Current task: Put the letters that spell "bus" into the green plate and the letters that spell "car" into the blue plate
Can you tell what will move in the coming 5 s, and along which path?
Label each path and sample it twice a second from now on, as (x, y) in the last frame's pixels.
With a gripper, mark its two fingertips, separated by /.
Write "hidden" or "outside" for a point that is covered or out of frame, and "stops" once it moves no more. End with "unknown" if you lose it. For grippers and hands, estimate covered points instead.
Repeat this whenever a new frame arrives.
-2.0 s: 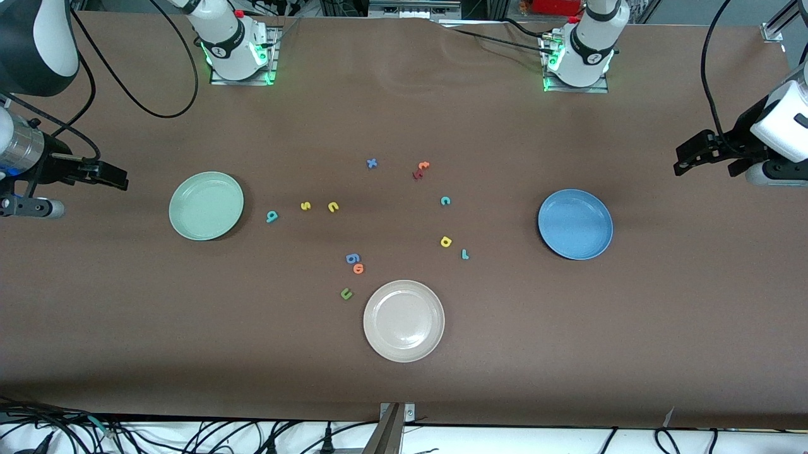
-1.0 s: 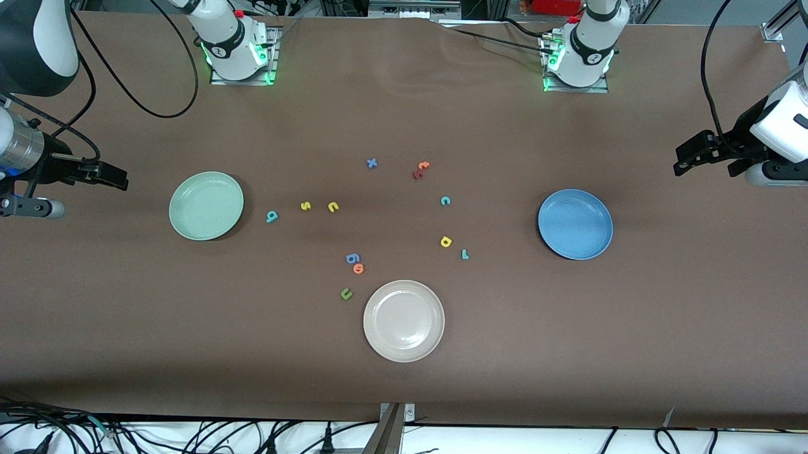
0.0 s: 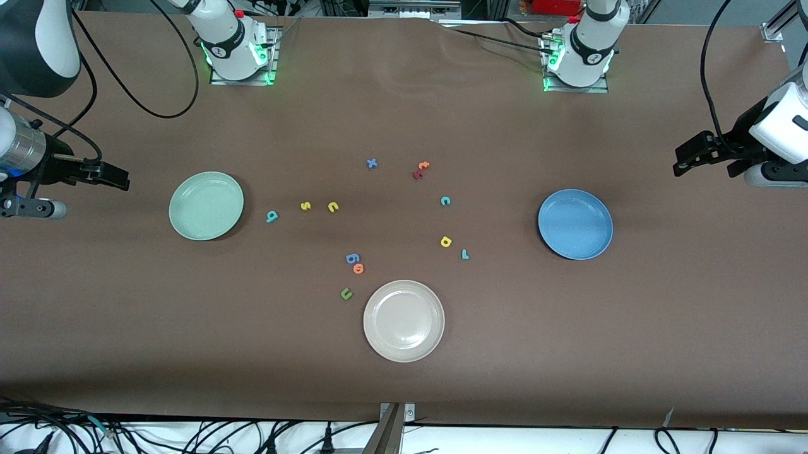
robot's left gripper: (676, 171)/(727, 172) (676, 171)/(727, 172) (676, 171)/(727, 172) (676, 171)/(727, 172) (676, 171)/(727, 172) (676, 171)/(727, 172) (676, 171)/(727, 172) (676, 171)/(727, 172) (668, 178)/(718, 178) (624, 186)/(668, 190) (540, 210)/(579, 210)
robot's right gripper: (79, 181)/(126, 186) (80, 181)/(127, 186) (81, 181)/(128, 186) (81, 181)/(128, 186) (81, 181)/(128, 186) (81, 181)/(128, 186) (82, 181)/(129, 186) (100, 181)/(147, 187) (154, 189)/(196, 201) (210, 207)/(245, 226) (248, 208)/(274, 228)

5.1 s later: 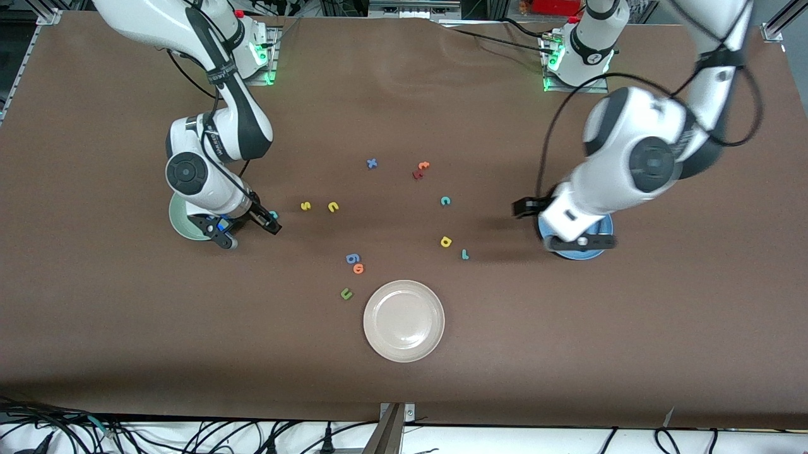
robot's left gripper: (519, 214)/(558, 213) (452, 215)/(485, 211) (439, 213)/(470, 207) (439, 211)/(465, 204) (433, 205)/(458, 199) (435, 204)/(453, 199) (438, 203)/(450, 199) (439, 203)/(450, 200) (439, 203)/(450, 200) (445, 204)/(454, 202) (458, 209)/(467, 206)
robot's right gripper: (251, 206)/(275, 226) (262, 202)/(279, 217) (267, 208)/(282, 221) (268, 212)/(283, 223) (272, 215)/(280, 221) (255, 204)/(263, 210) (191, 195)/(200, 199) (174, 200)/(184, 202) (173, 199)/(191, 204) (173, 198)/(205, 206) (218, 192)/(250, 203)

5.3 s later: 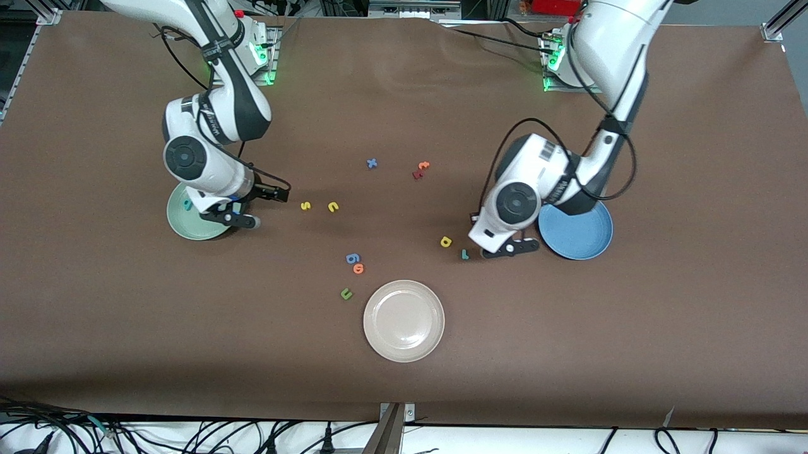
robot's left gripper: (489, 217)/(500, 215) (543, 222)/(553, 223) (569, 221)/(581, 225) (543, 219)/(576, 228) (497, 244)/(531, 247) (462, 258)/(493, 254) (461, 259)/(488, 255) (457, 255)/(477, 251) (461, 255)/(472, 253) (462, 254)/(469, 253) (476, 255)/(483, 254)
robot's right gripper: (248, 192)/(281, 198) (276, 195)/(308, 195) (285, 203)/(315, 202) (288, 205)/(316, 204) (294, 207)/(311, 206) (298, 207)/(308, 206) (267, 203)/(277, 203) (207, 198)/(217, 199) (202, 198)/(212, 198) (188, 197)/(215, 199) (212, 188)/(244, 194)

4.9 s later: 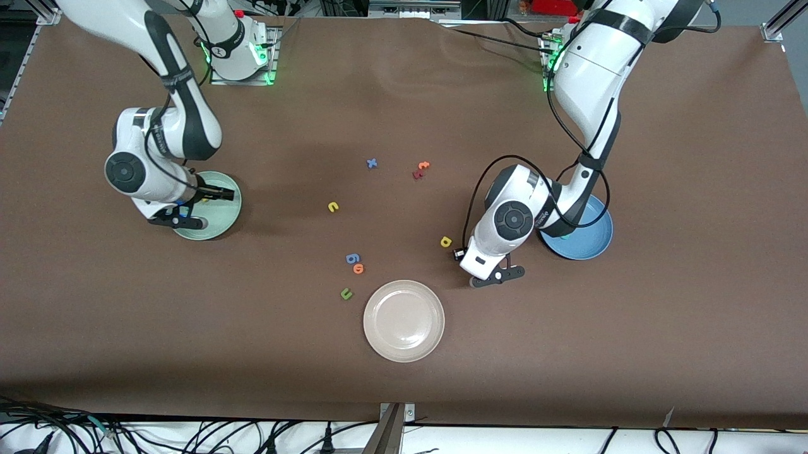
robot's left gripper: (469, 256)/(476, 255) (501, 243)/(508, 242) (540, 218)/(547, 219) (569, 210)/(576, 213) (566, 209)/(579, 214) (535, 213)/(569, 220) (478, 237)/(510, 227) (440, 253)/(466, 233) (436, 253)/(459, 232) (436, 251)/(453, 234) (439, 249)/(451, 236)
robot's right gripper: (199, 191)/(231, 196) (259, 179)/(290, 192) (299, 184)/(322, 207) (316, 195)/(336, 218) (324, 195)/(342, 216) (331, 201)/(340, 212) (332, 202)/(337, 209) (280, 191)/(288, 197) (218, 189)/(228, 193) (215, 194)/(224, 197) (211, 193)/(224, 198)

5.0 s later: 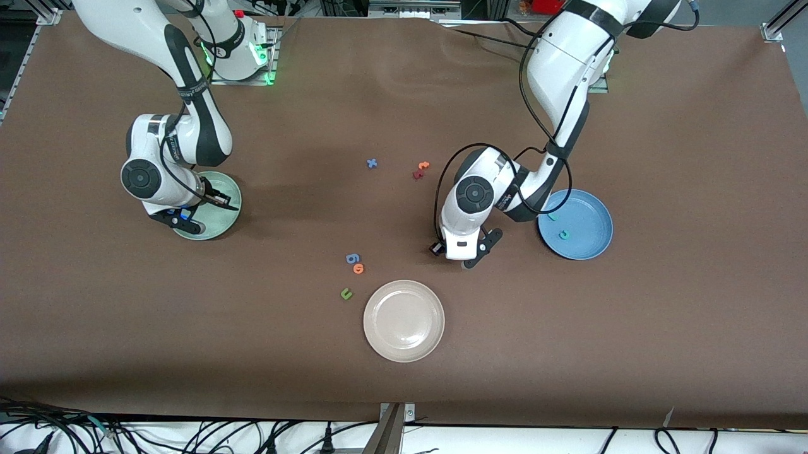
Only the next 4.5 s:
robot's left gripper: (439, 249)/(451, 237) (442, 246)/(449, 239) (453, 241)/(460, 234) (509, 217)/(520, 213) (561, 220)/(573, 221) (569, 214)/(595, 221) (608, 210)/(649, 216) (644, 213)/(686, 214) (661, 202)/(707, 202) (684, 177)/(733, 176)
robot's right gripper: (210, 193)/(225, 198) (180, 192)/(214, 204) (125, 177)/(167, 188) (99, 163)/(146, 171) (97, 179)/(143, 182) (84, 184)/(130, 184) (85, 180)/(132, 181) (84, 182)/(132, 183) (60, 177)/(109, 181) (47, 158)/(95, 165)

